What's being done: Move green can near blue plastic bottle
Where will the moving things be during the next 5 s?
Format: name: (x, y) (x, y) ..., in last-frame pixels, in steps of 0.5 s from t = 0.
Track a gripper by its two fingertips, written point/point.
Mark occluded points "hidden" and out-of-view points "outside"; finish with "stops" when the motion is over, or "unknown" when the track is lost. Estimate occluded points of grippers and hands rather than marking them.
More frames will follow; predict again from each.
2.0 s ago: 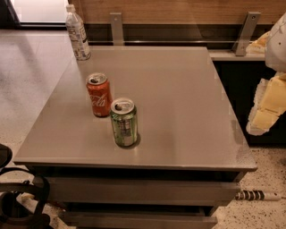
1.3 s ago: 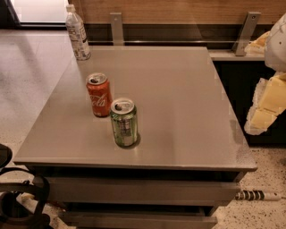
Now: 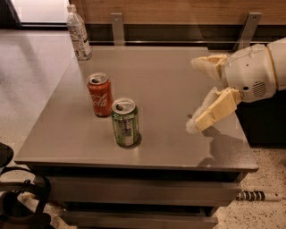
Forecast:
robot gripper: (192, 63)/(189, 128) (187, 61)/(184, 127) (179, 63)/(175, 128) (170, 67)/(164, 131) (160, 72)/(153, 134) (153, 80)/(145, 141) (147, 85)/(140, 146) (138, 88)/(130, 147) (131, 94)/(124, 148) (123, 105)/(118, 135) (120, 109)/(116, 131)

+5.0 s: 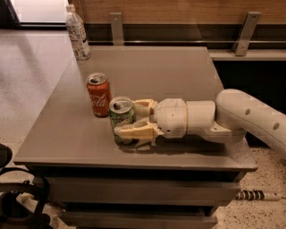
green can: (122, 121) (125, 119) (134, 111) (155, 89) (157, 72) (148, 57) (135, 48) (126, 47) (118, 45) (112, 41) (104, 39)
robot gripper: (120, 109)/(116, 131) (122, 107)/(118, 128) (131, 99)/(128, 119) (152, 79)/(149, 96) (154, 62)/(150, 78) (146, 47)/(142, 62) (132, 38)/(129, 52) (124, 38)/(120, 50) (115, 38)/(110, 47) (110, 34)/(105, 44) (101, 32)/(96, 42)

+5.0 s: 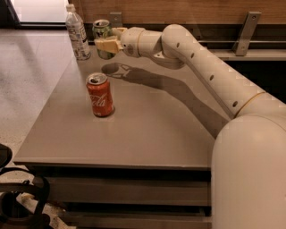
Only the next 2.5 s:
green can: (104, 39) (101, 42) (99, 46) (101, 50) stops
robot gripper: (101, 32)/(96, 42) (99, 36)/(94, 45) (96, 39)/(92, 48) (98, 44)/(93, 52) (99, 46)/(94, 54) (99, 46)/(95, 55)

